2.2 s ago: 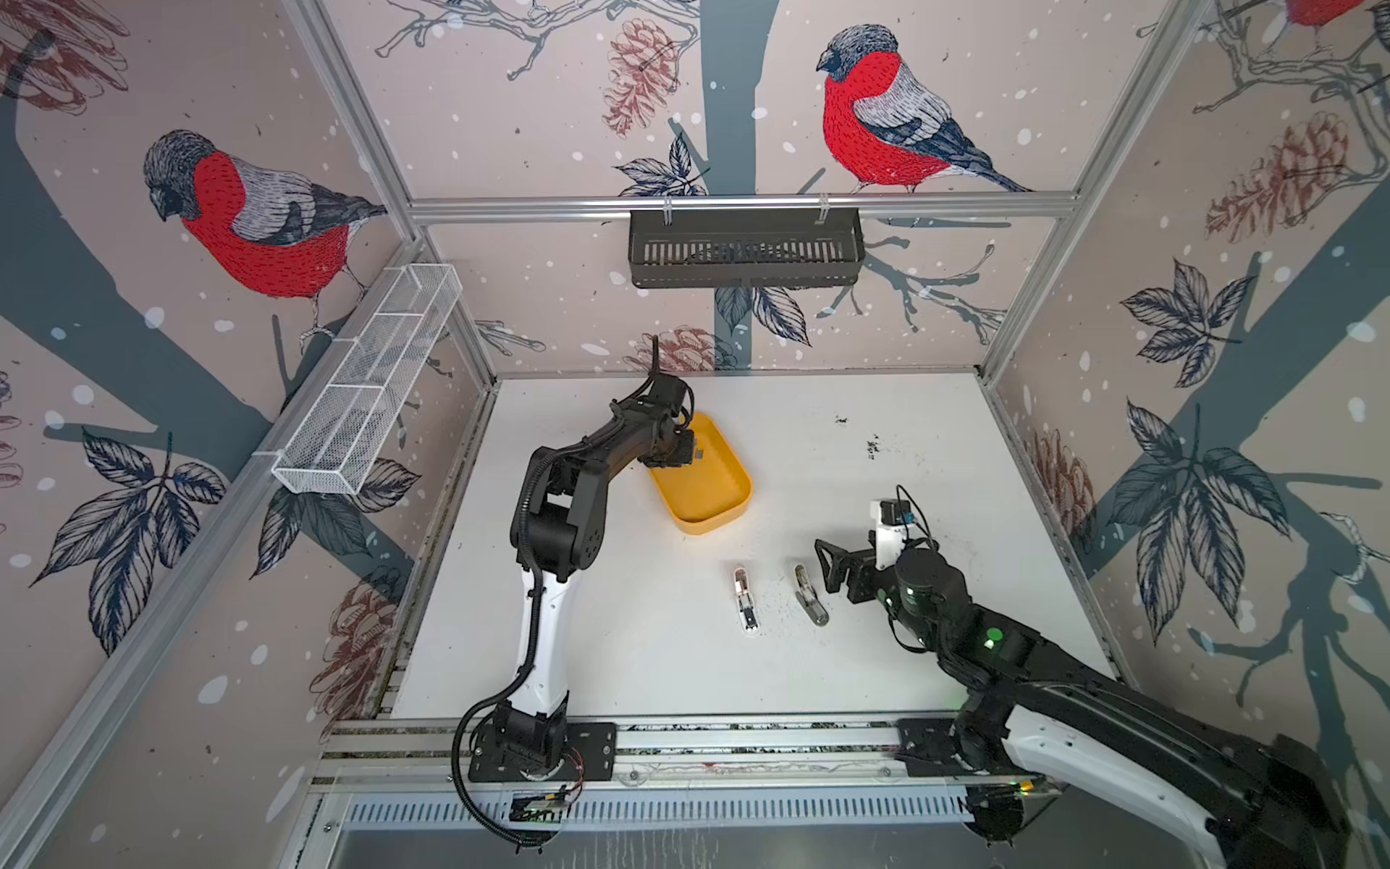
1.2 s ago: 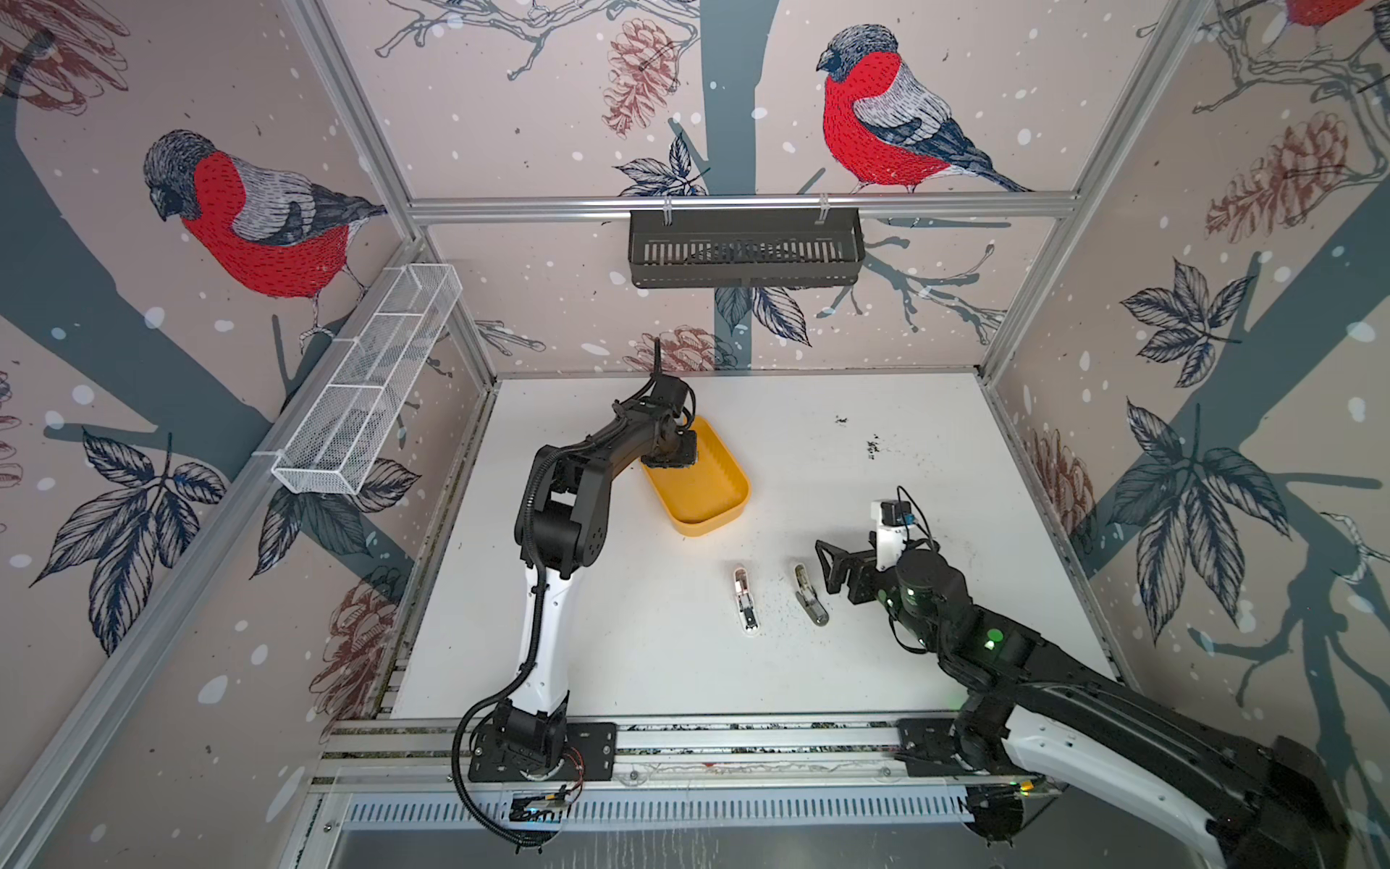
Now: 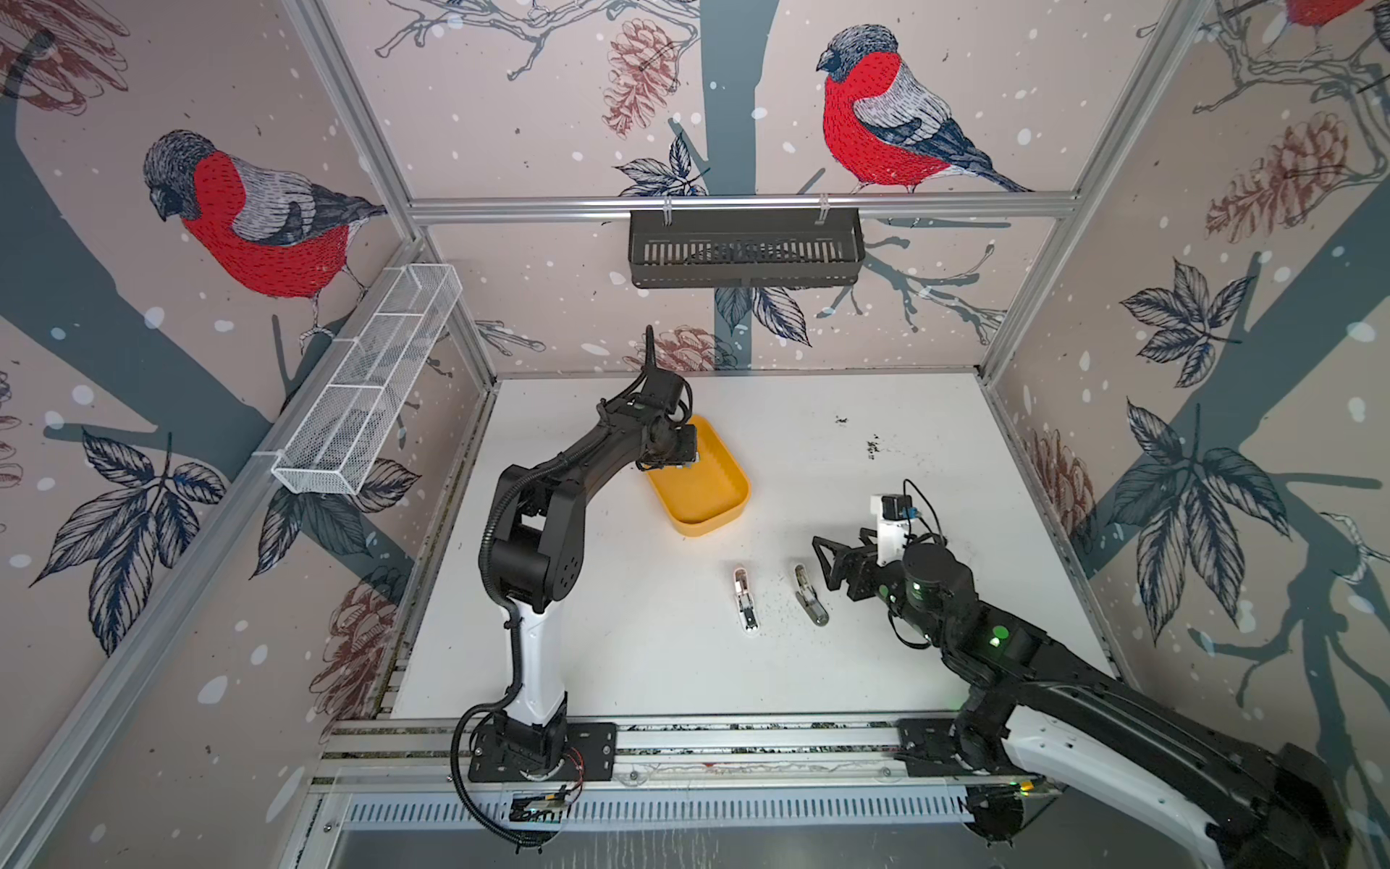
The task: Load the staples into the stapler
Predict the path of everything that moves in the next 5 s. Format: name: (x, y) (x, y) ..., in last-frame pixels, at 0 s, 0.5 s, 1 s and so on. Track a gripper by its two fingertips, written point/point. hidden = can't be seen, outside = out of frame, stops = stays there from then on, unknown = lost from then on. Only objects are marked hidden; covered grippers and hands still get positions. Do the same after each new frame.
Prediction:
robot's left gripper: (680, 454)/(686, 453) (675, 457)/(686, 457) (674, 460)/(678, 460) (672, 463)/(677, 463) (675, 464)/(676, 464) (679, 455)/(680, 455) (701, 467)/(702, 466) (747, 477)/(748, 477) (770, 479)/(770, 479) (779, 483)/(779, 483) (783, 486)/(783, 486)
robot's right gripper: (815, 540)/(859, 532) (815, 541)/(860, 533) (818, 542)/(862, 534) (818, 542)/(862, 535) (818, 544)/(862, 536) (819, 543)/(863, 536) (819, 518)/(847, 515) (815, 496)/(821, 493) (803, 478)/(803, 474) (793, 476)/(793, 473) (786, 478)/(787, 476)

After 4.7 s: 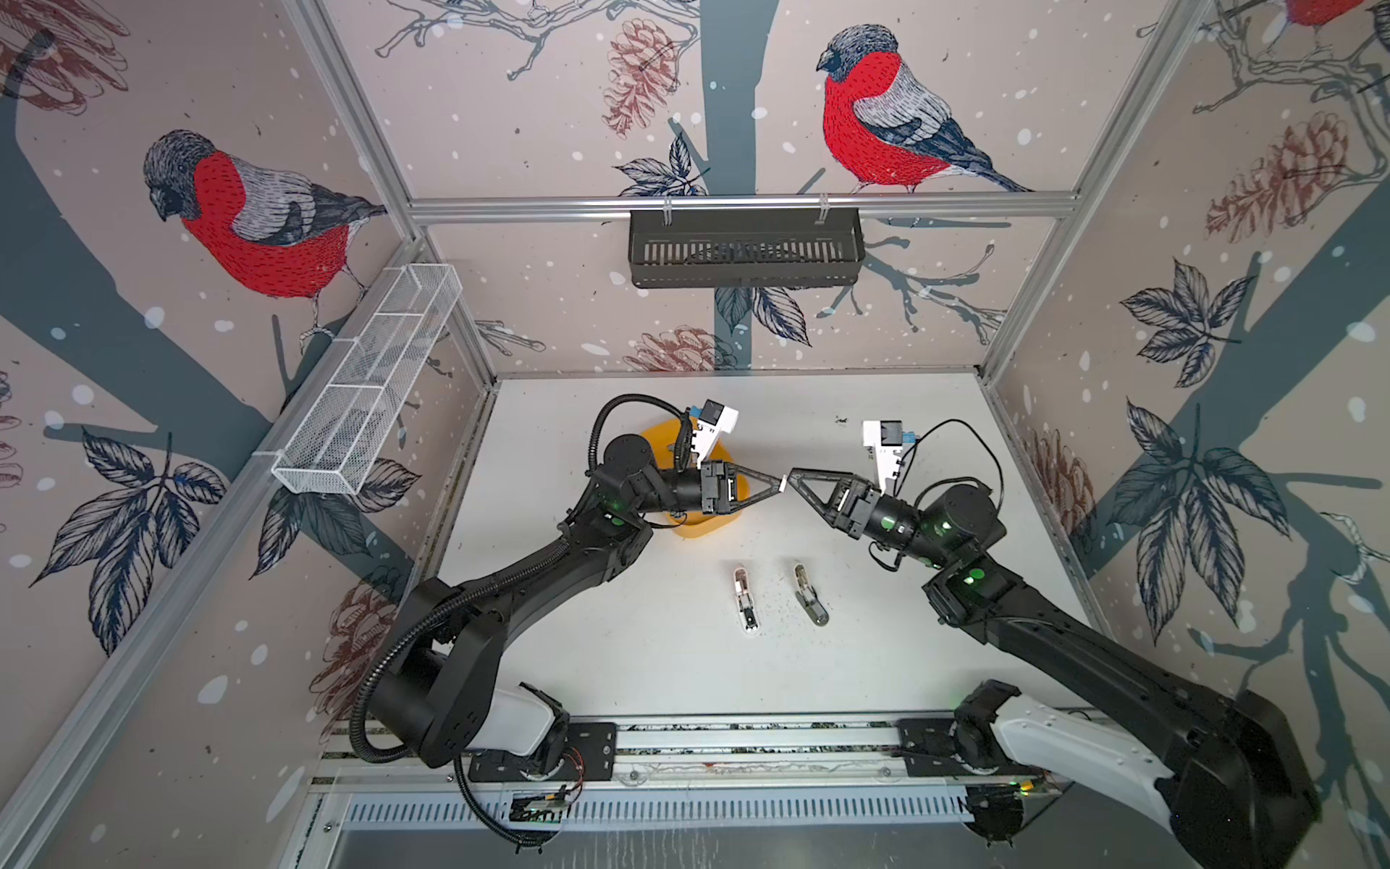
robot's left gripper: (781, 485)/(781, 485) (783, 487)/(783, 487) (783, 487)/(783, 487) (783, 487)/(783, 487) (776, 491)/(777, 491) (719, 508)/(729, 511) (667, 558)/(701, 581) (657, 572)/(696, 589) stops
robot's right gripper: (790, 476)/(791, 473) (785, 479)/(785, 477) (785, 478)/(785, 477) (785, 478)/(785, 478) (790, 480)/(791, 479) (767, 518)/(772, 517) (741, 567)/(749, 564) (737, 587)/(744, 584) (739, 603)/(746, 601) stops

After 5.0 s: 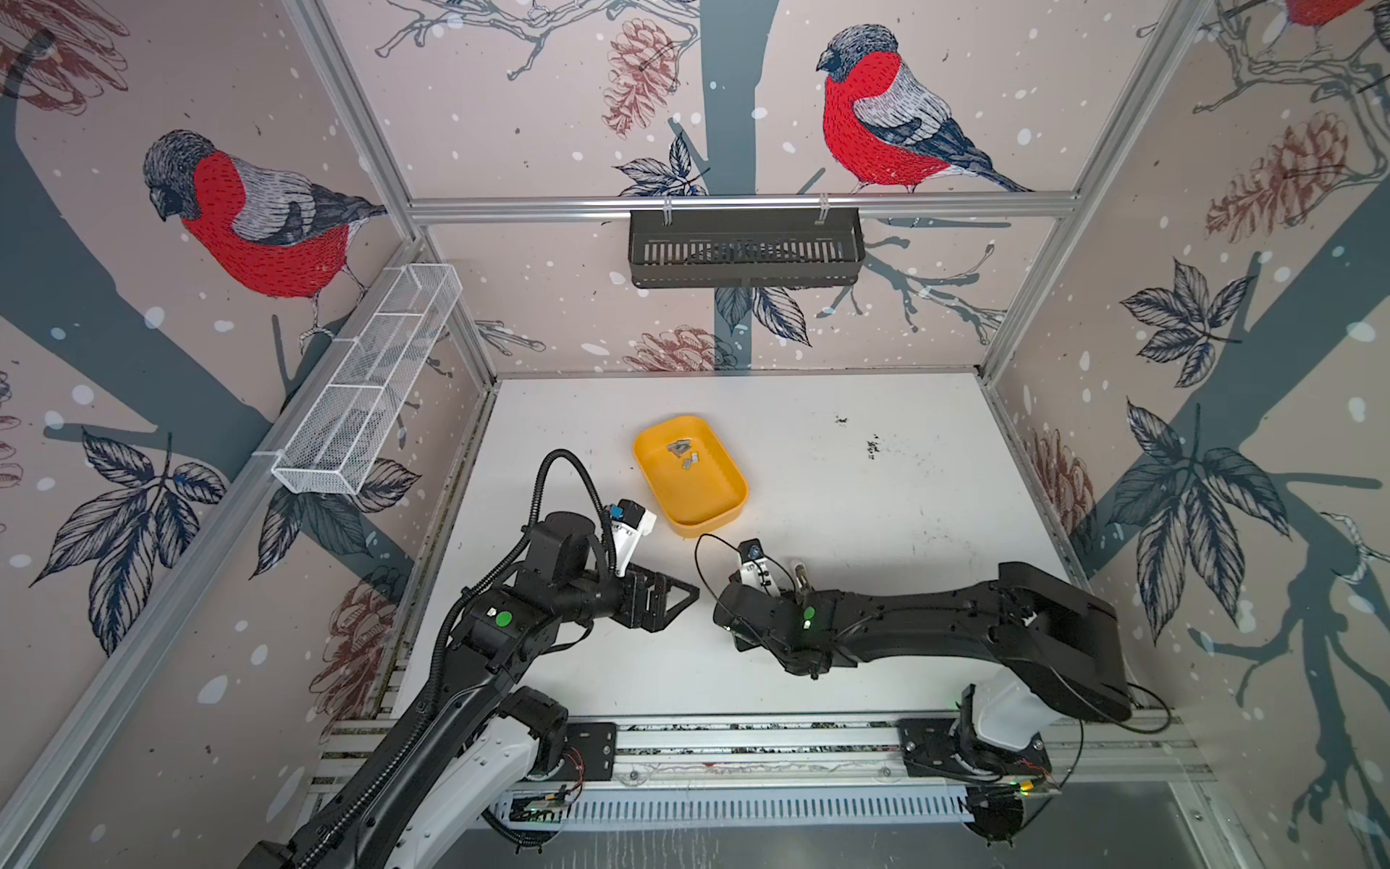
robot's left gripper: (658, 578)/(697, 593) (658, 578)/(697, 593) (658, 577)/(697, 593) (658, 578)/(697, 593) (670, 574)/(705, 591) (735, 550)/(772, 565) (750, 533)/(787, 544) (742, 544)/(778, 553) (744, 549)/(780, 558) (769, 563)/(802, 571) (779, 570)/(812, 575)
robot's right gripper: (741, 606)/(748, 604) (745, 610)/(752, 608) (745, 615)/(755, 612) (743, 611)/(756, 607) (767, 602)/(781, 599) (818, 609)/(835, 608) (814, 626)/(830, 624) (823, 614)/(834, 614) (828, 606)/(838, 607) stops

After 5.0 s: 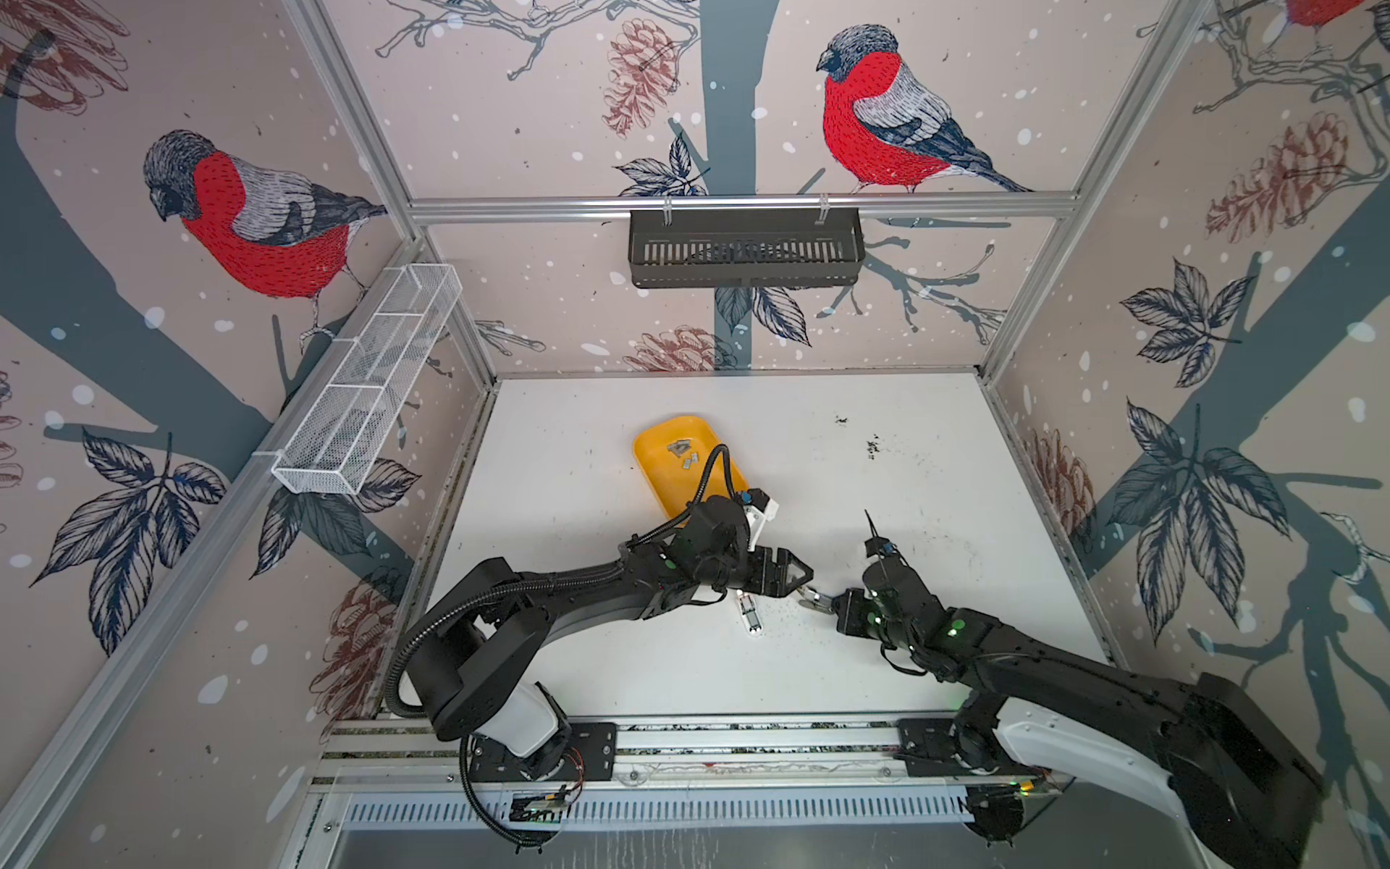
robot's left gripper: (779, 570)/(812, 575) (779, 575)/(807, 578) (777, 584)/(804, 586) (798, 586)/(817, 588) (814, 590)/(829, 592) (810, 582)/(828, 591) (804, 577)/(831, 600) (809, 578)/(829, 611) (808, 601)/(823, 627) (810, 604)/(823, 625) (805, 604)/(814, 618)
robot's right gripper: (832, 602)/(836, 603) (832, 601)/(834, 602) (831, 600)/(833, 601) (830, 599)/(832, 600) (830, 599)/(833, 600) (845, 593)/(851, 595) (852, 588)/(860, 590) stops

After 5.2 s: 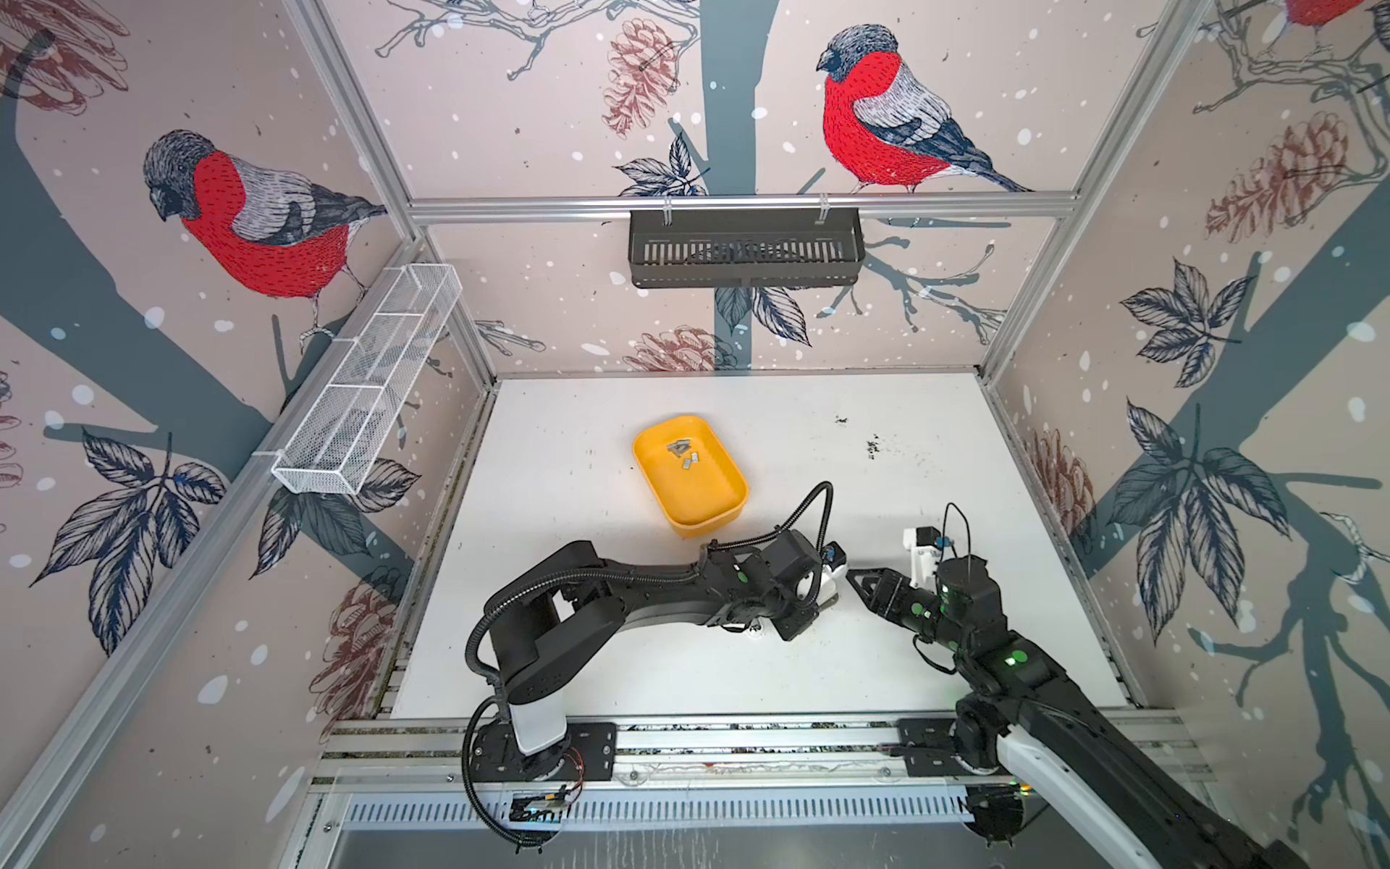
beige stapler: (823, 595) (826, 591) (830, 589) (830, 589) (823, 565) (830, 552) (833, 546) stops
robot's left gripper: (806, 601)/(815, 615) (815, 594)/(824, 608) (821, 594)/(832, 608) (820, 595)/(830, 609) (812, 571)/(823, 584) (816, 554)/(828, 565) (821, 548)/(833, 558) (813, 542)/(837, 564) (794, 530)/(829, 557) (730, 543)/(777, 567) (690, 569)/(733, 580)
robot's right gripper: (847, 574)/(862, 582) (832, 571)/(851, 584) (835, 569)/(844, 578) (834, 565)/(847, 577) (853, 552)/(886, 565) (859, 552)/(899, 563) (863, 551)/(904, 563) (862, 554)/(904, 567) (845, 559)/(885, 567) (789, 591)/(825, 580) (755, 618)/(785, 602)

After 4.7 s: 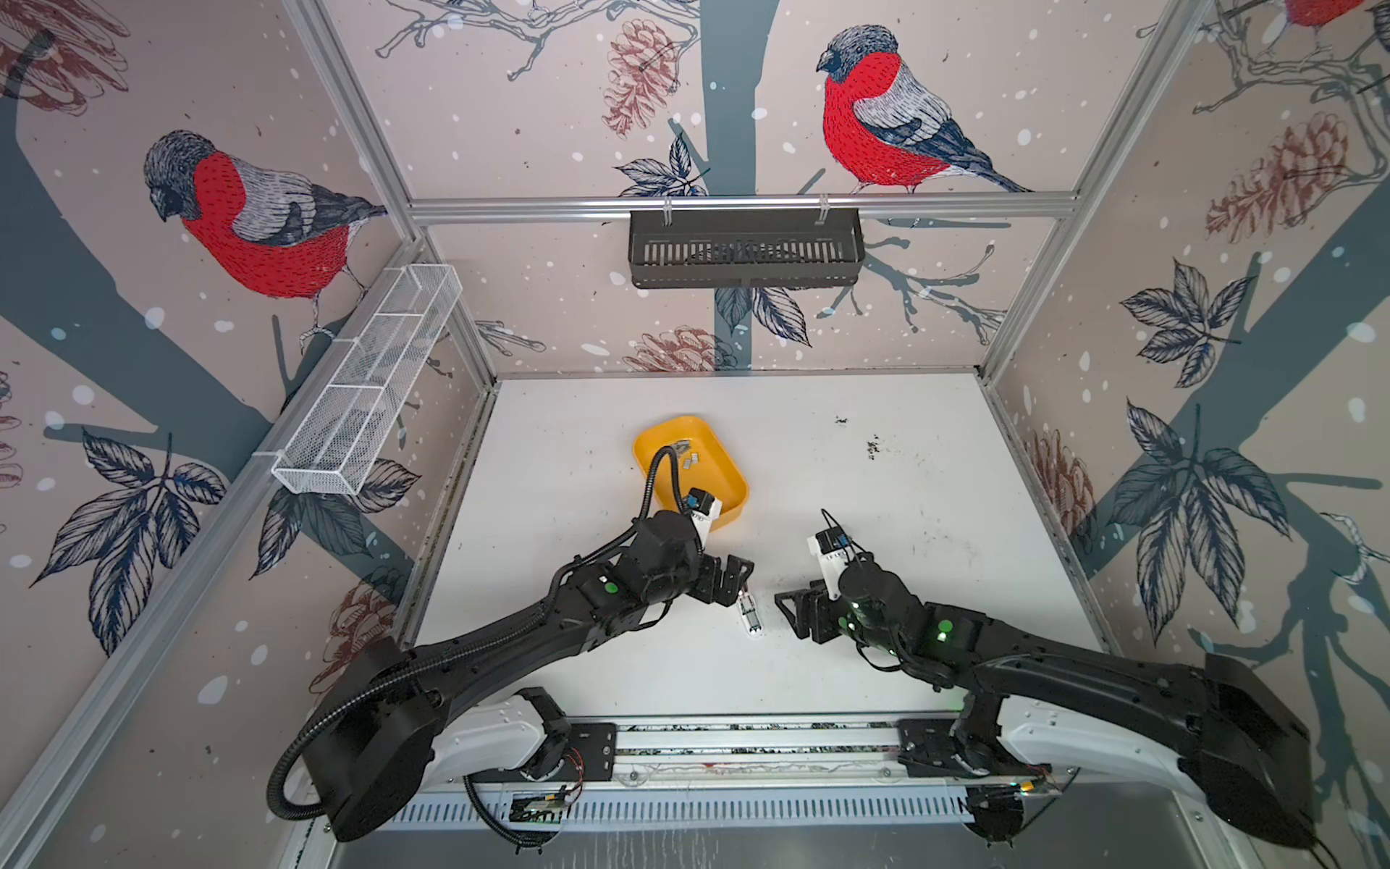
robot's left gripper: (705, 549)/(751, 567) (688, 571)/(729, 578) (695, 575)/(734, 581) (699, 578)/(736, 585) (701, 579)/(736, 588) (700, 580)/(736, 587) (700, 583)/(735, 587) (706, 579)/(738, 583) (706, 588)/(735, 591) stops
robot's right gripper: (775, 599)/(808, 587) (747, 627)/(775, 612) (749, 629)/(770, 619) (767, 617)/(786, 610) (774, 601)/(790, 597) (782, 594)/(794, 592) (788, 590)/(798, 590) (781, 596)/(789, 597) (768, 600)/(774, 601) stops

